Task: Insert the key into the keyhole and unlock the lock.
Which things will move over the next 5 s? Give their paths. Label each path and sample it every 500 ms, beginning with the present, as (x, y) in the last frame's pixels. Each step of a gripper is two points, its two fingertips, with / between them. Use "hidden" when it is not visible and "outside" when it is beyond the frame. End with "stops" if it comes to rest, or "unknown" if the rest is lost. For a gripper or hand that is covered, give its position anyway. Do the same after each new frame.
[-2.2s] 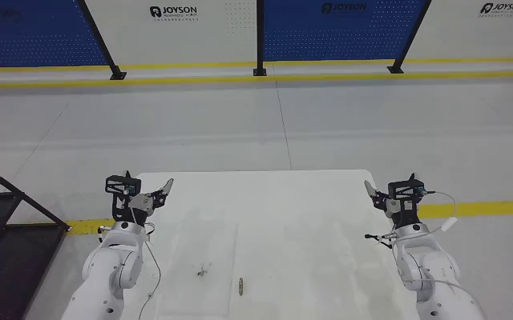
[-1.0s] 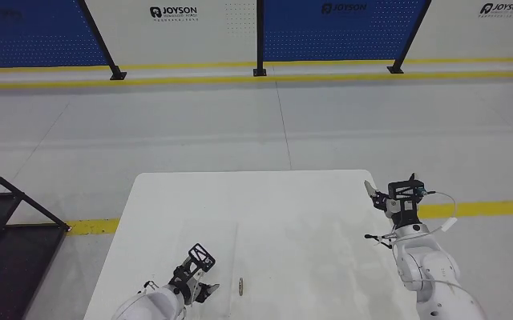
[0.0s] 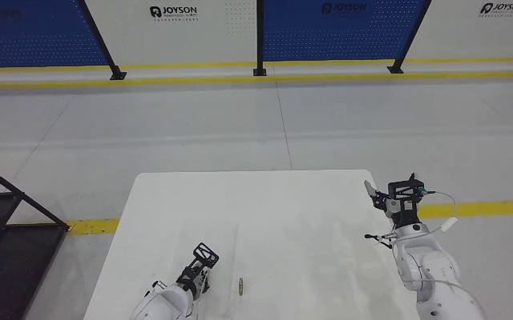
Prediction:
small silver key: hidden hidden (193, 247) (190, 247) (187, 246) (187, 246) (187, 246) (188, 244) (195, 242) (197, 235) (197, 227)
brass padlock: (240, 286) (240, 286) (240, 286) (240, 286) (240, 286) (240, 286) (240, 286) (242, 270) (252, 248) (253, 239) (252, 233)
robot's left gripper: (203, 265)/(210, 272) (203, 264)/(203, 264) (203, 243)/(203, 244) (189, 242)/(189, 242) (189, 242)/(189, 242) (189, 242)/(189, 242) (189, 242)/(189, 242) (189, 242)/(189, 242) (194, 238)/(194, 239) (194, 236)/(194, 236) (189, 220)/(189, 221)
robot's right gripper: (361, 182)/(412, 175) (361, 182)/(412, 175) (361, 182)/(412, 175) (355, 186)/(404, 178) (266, 287)/(295, 246) (234, 312)/(262, 270) (228, 301)/(249, 272) (238, 276)/(238, 275) (247, 242)/(248, 241) (249, 239)/(250, 239) (246, 226)/(247, 225)

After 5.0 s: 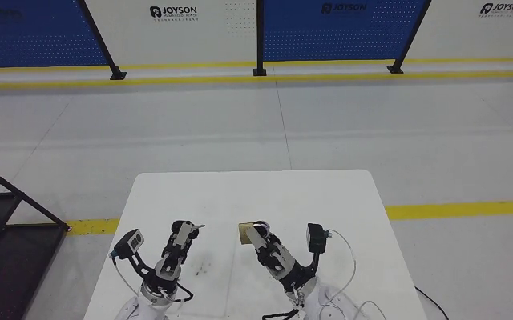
small silver key: (197, 227) (204, 230) (218, 238) (224, 240) (223, 238) (224, 237) (227, 237) (229, 236) stops
robot's left gripper: (189, 220)/(189, 221) (197, 222)/(197, 223) (211, 231)/(211, 231) (215, 233)/(215, 233) (216, 231)/(216, 231) (216, 229)/(216, 230) (219, 228)/(219, 229) (222, 230)/(222, 230) (225, 225)/(219, 239) (224, 229)/(221, 235) (225, 234)/(225, 234)

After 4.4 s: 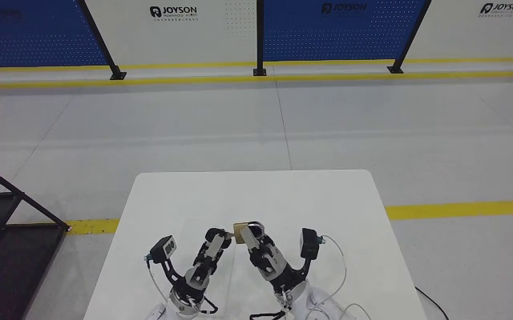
robot's left gripper: (223, 228)/(220, 236) (224, 233)/(224, 234) (225, 235)/(225, 236) (226, 238)/(226, 239) (227, 242)/(228, 243) (227, 242)/(228, 243) (201, 227)/(222, 254) (215, 237)/(213, 271) (231, 237)/(230, 246) (234, 240)/(233, 247) (234, 243)/(234, 244)

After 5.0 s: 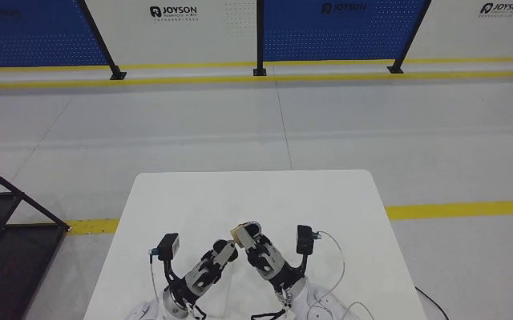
small silver key: (234, 241) (232, 238) (229, 235) (230, 236) (230, 237) (229, 238) (229, 238) (230, 237) (231, 236) (222, 245) (203, 280)
brass padlock: (244, 234) (243, 233) (242, 233) (242, 233) (242, 233) (241, 233) (241, 233) (242, 232) (243, 231) (231, 239) (207, 270)
robot's left gripper: (234, 243)/(234, 244) (231, 239)/(231, 239) (227, 234)/(227, 234) (228, 235)/(228, 235) (230, 237)/(230, 237) (229, 237)/(229, 238) (229, 238)/(229, 238) (228, 239)/(228, 239) (197, 223)/(228, 253) (192, 237)/(194, 280) (167, 238)/(156, 262)
robot's right gripper: (237, 227)/(237, 226) (235, 230)/(237, 226) (236, 230)/(237, 229) (236, 231)/(236, 230) (236, 230)/(236, 230) (235, 230)/(236, 230) (234, 231)/(235, 231) (235, 231)/(235, 231) (236, 230)/(237, 230) (222, 237)/(223, 237) (201, 277)/(202, 277)

